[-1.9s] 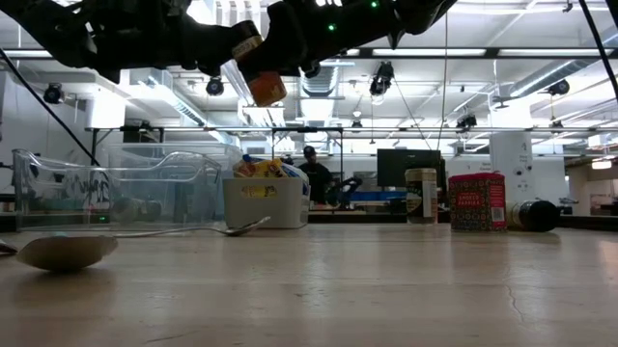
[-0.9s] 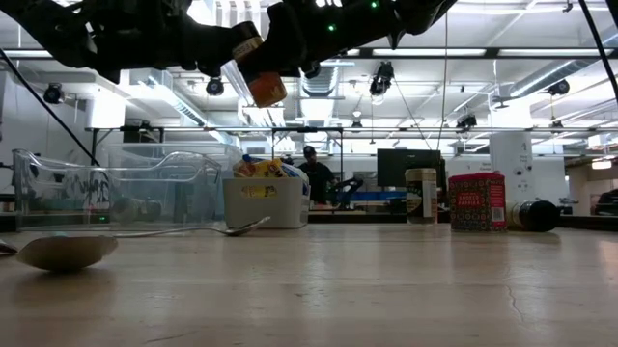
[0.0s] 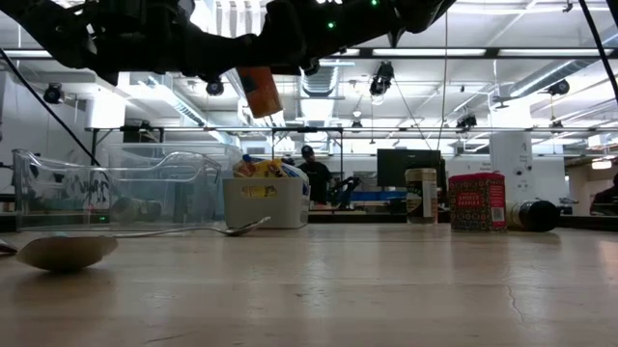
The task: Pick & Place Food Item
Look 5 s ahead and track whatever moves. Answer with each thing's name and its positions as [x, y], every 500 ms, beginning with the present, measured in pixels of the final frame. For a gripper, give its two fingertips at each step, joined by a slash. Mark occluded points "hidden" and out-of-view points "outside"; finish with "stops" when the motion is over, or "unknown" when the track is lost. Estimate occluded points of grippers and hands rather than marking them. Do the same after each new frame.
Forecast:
orange spice bottle: [255, 78] [255, 78] [256, 82] [251, 88] [225, 93] [199, 113] [173, 132] [171, 155] [170, 178] [169, 196] [168, 198]
robot's left gripper: [251, 53]/[244, 46] [251, 53]/[244, 45] [253, 59]/[249, 53] [249, 69]/[252, 66] [213, 70]/[225, 72] [188, 85]/[202, 87] [170, 117]/[185, 118] [172, 154]/[189, 154] [172, 156]/[194, 155] [167, 156]/[198, 156] [174, 149]/[204, 146]
robot's right gripper: [234, 63]/[250, 71] [234, 64]/[251, 72] [243, 78]/[262, 83] [264, 92]/[285, 93] [282, 104]/[305, 100] stops

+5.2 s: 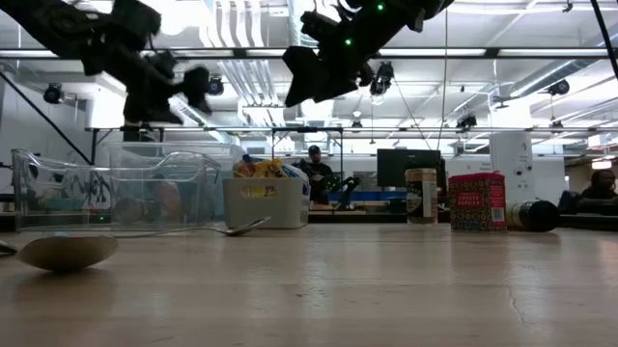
spice jar with tan lid: [421, 196] [421, 196] [421, 196] [421, 196] [421, 196] [421, 196] [421, 196] [421, 196] [419, 196] [418, 194] [406, 181]
robot's left gripper: [184, 123]/[211, 114] [205, 65]/[212, 37] [206, 70]/[213, 43] stops
robot's right gripper: [288, 105]/[314, 103] [329, 125]/[356, 126] [376, 140]/[404, 140] [394, 155]/[424, 153] [405, 173]/[435, 169] [401, 174]/[431, 171] [405, 191]/[435, 187] [406, 195]/[431, 191] [407, 195]/[430, 191] [406, 194]/[429, 190] [396, 179]/[418, 177]

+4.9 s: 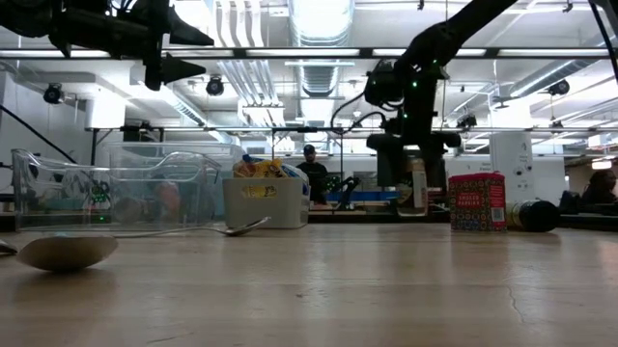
spice jar with tan lid: [412, 187] [381, 156] [337, 116] [293, 76] [281, 62] [271, 60] [257, 64] [251, 58] stops
robot's left gripper: [206, 71]/[214, 44] [206, 71]/[214, 44] [206, 75]/[213, 51] [217, 66]/[205, 52] [244, 86]/[227, 73] [252, 82]/[234, 70] [254, 75]/[235, 63] stops
robot's right gripper: [399, 184]/[421, 181] [369, 149]/[390, 153] [311, 88]/[325, 100] [284, 52]/[295, 67] [279, 44]/[288, 60] [274, 37]/[283, 55] [249, 50]/[260, 64] [246, 36]/[256, 52] [246, 37]/[256, 55] [247, 43]/[257, 60] [247, 44]/[258, 61]

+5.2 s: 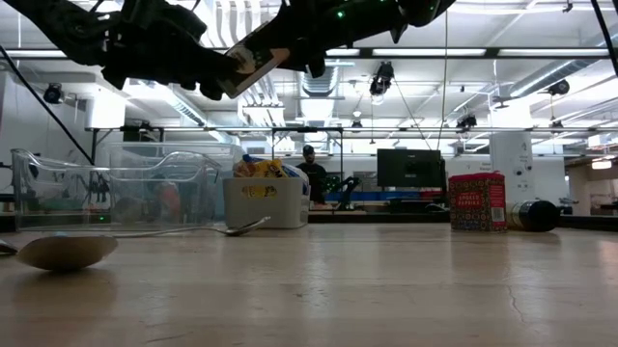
spice jar with tan lid: [252, 61] [253, 61] [253, 62] [254, 63] [254, 64] [254, 64] [254, 64] [254, 64] [256, 67] [224, 92] [192, 136]
robot's left gripper: [252, 78]/[237, 64] [252, 82]/[240, 66] [252, 82]/[241, 67] [252, 83]/[241, 68] [252, 84]/[242, 69] [252, 83]/[241, 68] [252, 83]/[241, 68] [252, 82]/[241, 67] [252, 85]/[245, 72] [215, 101]/[226, 98] [178, 117]/[197, 119]
robot's right gripper: [247, 44]/[258, 61] [247, 44]/[258, 62] [248, 46]/[258, 63] [246, 45]/[260, 67] [249, 54]/[267, 73] [252, 54]/[268, 74] [288, 55]/[300, 76] [332, 86]/[339, 103] stops

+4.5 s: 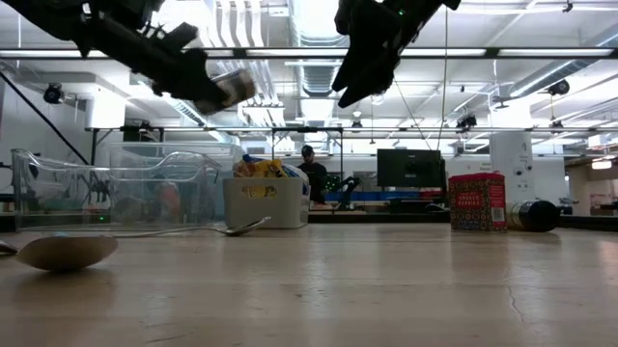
orange spice bottle: [167, 199] [167, 199] [167, 199] [181, 203] stops
spice jar with tan lid: [224, 92] [192, 136] [159, 181] [158, 196] stops
robot's left gripper: [215, 101]/[226, 98] [178, 117]/[197, 119] [169, 154]/[189, 157] [178, 164]/[198, 165] [172, 164]/[203, 165] [174, 162]/[205, 162] [189, 127]/[217, 122] [218, 66]/[224, 45] [228, 23]/[214, 3] stops
robot's right gripper: [334, 90]/[341, 107] [333, 89]/[339, 106] [332, 89]/[338, 105] [332, 89]/[338, 105] [331, 89]/[337, 105] [330, 88]/[337, 105] [330, 97]/[346, 109] [363, 123]/[388, 127] [432, 151]/[465, 143] [490, 188]/[527, 169] [499, 202]/[537, 183]

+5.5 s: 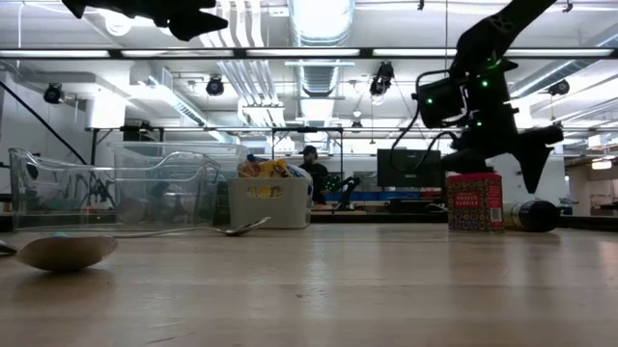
spice bottle with black cap: [528, 215] [528, 215] [528, 215] [526, 213] [524, 211] [490, 181] [408, 111] [349, 63] [325, 51] [293, 46] [260, 44]
robot's left gripper: [228, 24]/[215, 5] [228, 25]/[214, 6] [228, 25]/[214, 5] [228, 25]/[214, 6] [228, 25]/[214, 5] [228, 25]/[214, 6] [228, 25]/[214, 6] [239, 49]/[227, 29] [272, 83]/[266, 68] [276, 76]/[269, 59] [276, 77]/[268, 60]
robot's right gripper: [494, 206]/[532, 193] [490, 208]/[532, 205] [493, 223]/[538, 221] [499, 222]/[523, 221] [503, 222]/[520, 221] [476, 190]/[490, 189] [393, 118]/[401, 123] [331, 27]/[334, 37] [316, 42]/[319, 49] [281, 39]/[285, 47] [252, 31]/[256, 38]

